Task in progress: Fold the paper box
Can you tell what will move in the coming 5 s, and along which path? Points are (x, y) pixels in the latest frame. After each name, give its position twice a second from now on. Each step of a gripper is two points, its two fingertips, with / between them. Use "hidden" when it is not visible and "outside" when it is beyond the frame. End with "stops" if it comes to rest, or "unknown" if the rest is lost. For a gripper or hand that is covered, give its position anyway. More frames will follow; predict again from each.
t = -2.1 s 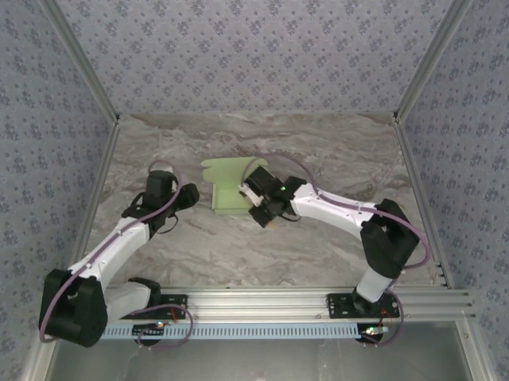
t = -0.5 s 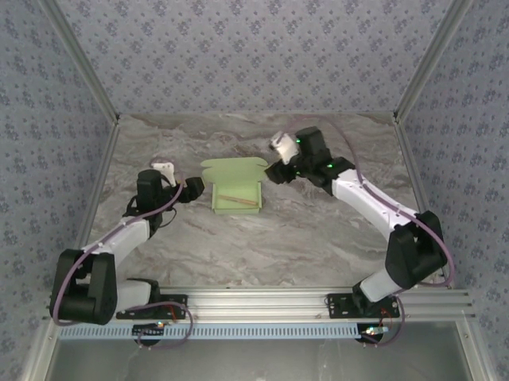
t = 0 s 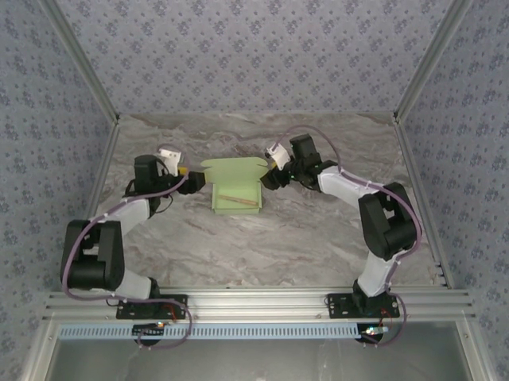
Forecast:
light green paper box: (236, 186) (237, 185) (235, 175) (236, 174) (243, 179) (245, 180) (247, 176) (243, 173) (240, 170) (244, 168) (245, 168)
thin wooden stick: (238, 200) (239, 200) (231, 190) (234, 190) (242, 198) (244, 198) (247, 195) (244, 189) (240, 184) (244, 183) (246, 183)
robot's left gripper: (190, 171)/(205, 174) (198, 166)/(211, 170) (207, 171)/(215, 174) (194, 165)/(206, 168) (207, 157)/(216, 169) (219, 160)/(223, 170) (223, 165)/(224, 166) (219, 158)/(220, 159) stops
robot's right gripper: (262, 178)/(273, 167) (258, 169)/(262, 163) (258, 168)/(260, 165) (261, 165)/(261, 165) (270, 170)/(270, 170) (270, 170)/(271, 169) (271, 165)/(271, 165) (266, 161)/(266, 160) (265, 158)/(267, 158) (267, 155)/(269, 155) (267, 152)/(268, 151)

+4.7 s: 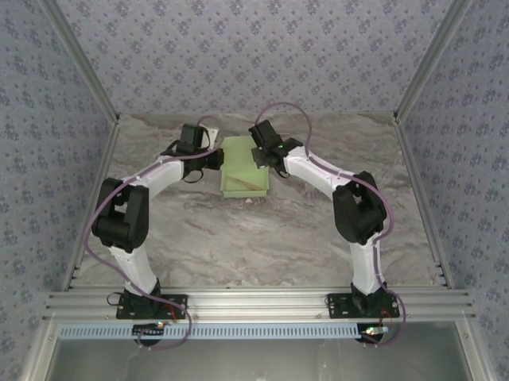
light green paper box: (244, 167) (246, 168) (242, 167) (239, 166) (235, 157) (244, 167) (247, 172) stops
thin wooden stick: (244, 183) (247, 183) (243, 180) (240, 175) (237, 167) (245, 179) (248, 186) stops
robot's left gripper: (221, 157)/(221, 157) (221, 158)/(221, 158) (217, 158)/(217, 158) (214, 158)/(214, 158) (209, 157)/(209, 157) (219, 164)/(219, 164) (222, 169)/(222, 169) stops
robot's right gripper: (266, 153)/(269, 153) (266, 152)/(268, 152) (262, 151)/(266, 151) (262, 155)/(268, 154) (275, 154)/(286, 150) (277, 165)/(284, 158) (271, 169)/(275, 160) (268, 164)/(272, 155) (277, 162)/(281, 153) (266, 157)/(267, 151) (265, 158)/(266, 155)

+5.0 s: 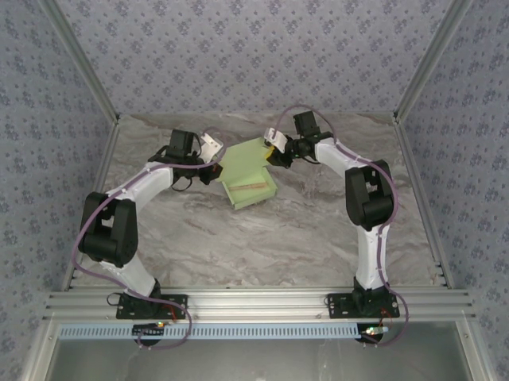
light green paper box: (247, 173) (246, 172) (244, 170) (239, 171) (243, 164) (244, 166) (245, 165) (247, 165) stops
thin wooden stick: (249, 187) (247, 184) (245, 181) (241, 181) (244, 173) (246, 176) (247, 176) (249, 176) stops
robot's left gripper: (222, 170)/(222, 170) (219, 168)/(220, 168) (219, 162)/(219, 162) (214, 162)/(214, 162) (200, 161)/(206, 162) (208, 162)/(216, 164) (210, 160)/(219, 164) (215, 153)/(223, 160) (221, 152)/(228, 158) (229, 155)/(230, 156) (227, 155)/(229, 156)
robot's right gripper: (265, 158)/(266, 155) (261, 155)/(262, 155) (262, 155)/(265, 155) (259, 157)/(260, 157) (267, 160)/(267, 160) (267, 159)/(267, 159) (270, 160)/(271, 159) (275, 162)/(275, 161) stops

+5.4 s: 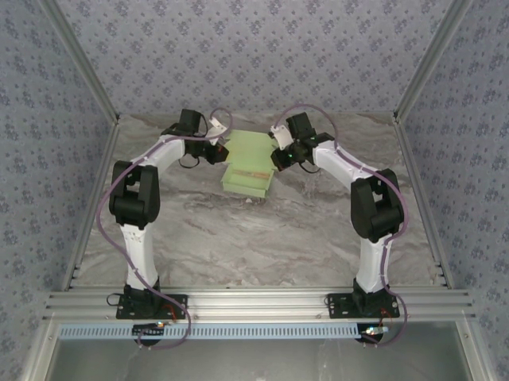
light green paper box: (249, 163) (248, 160) (247, 161) (246, 166) (245, 172) (244, 178) (243, 183) (242, 187) (243, 190) stops
thin wooden stick: (251, 174) (251, 169) (250, 168) (247, 171) (245, 174) (244, 177) (243, 179) (242, 182) (243, 184) stops
robot's left gripper: (229, 155)/(229, 155) (228, 154)/(228, 154) (225, 154)/(225, 154) (223, 160)/(223, 160) (221, 167)/(221, 167) (219, 173)/(219, 173) (217, 179)/(217, 179) (215, 181)/(215, 181) (216, 182)/(216, 182) stops
robot's right gripper: (274, 160)/(275, 159) (273, 156)/(273, 156) (269, 153)/(269, 153) (266, 154)/(267, 154) (265, 159)/(265, 159) (263, 166)/(263, 166) (260, 172)/(262, 172) (259, 176)/(262, 176) (260, 178)/(262, 178) (261, 181)/(263, 181) (261, 184)/(265, 184)

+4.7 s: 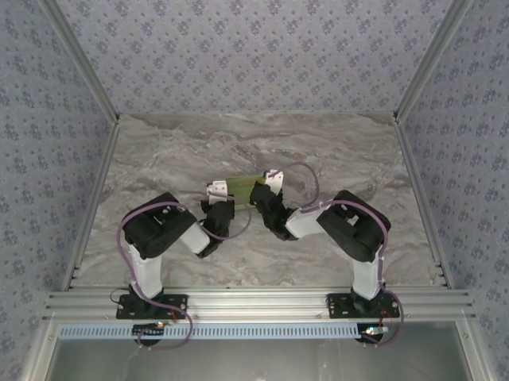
light green paper box: (244, 192) (243, 193) (241, 187) (241, 182) stops
robot's right gripper: (261, 182)/(264, 182) (262, 185)/(265, 186) (265, 189)/(269, 189) (264, 180)/(273, 179) (272, 167)/(283, 162) (262, 170)/(268, 160) (257, 166)/(260, 159) (256, 162)/(256, 162) (255, 166)/(257, 165) stops

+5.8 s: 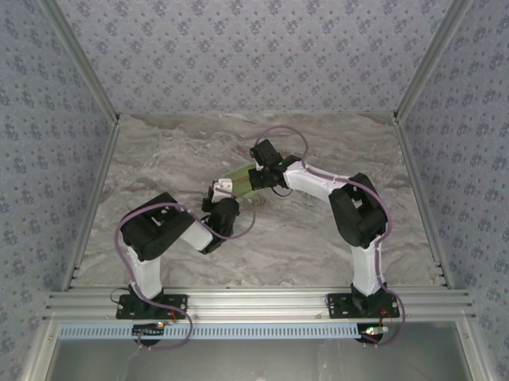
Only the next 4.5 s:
robot's left gripper: (215, 185)/(215, 185) (218, 185)/(218, 185) (218, 185)/(219, 185) (221, 186)/(221, 186) (221, 186)/(221, 186) (221, 186)/(221, 186) (222, 186)/(222, 186) (221, 189)/(228, 191) (216, 194)/(229, 197) (200, 191)/(211, 191)
robot's right gripper: (256, 180)/(258, 179) (259, 179)/(261, 179) (259, 182)/(262, 181) (261, 182)/(267, 180) (269, 179)/(276, 177) (248, 145)/(262, 141) (248, 161)/(261, 154) (253, 167)/(265, 160) stops

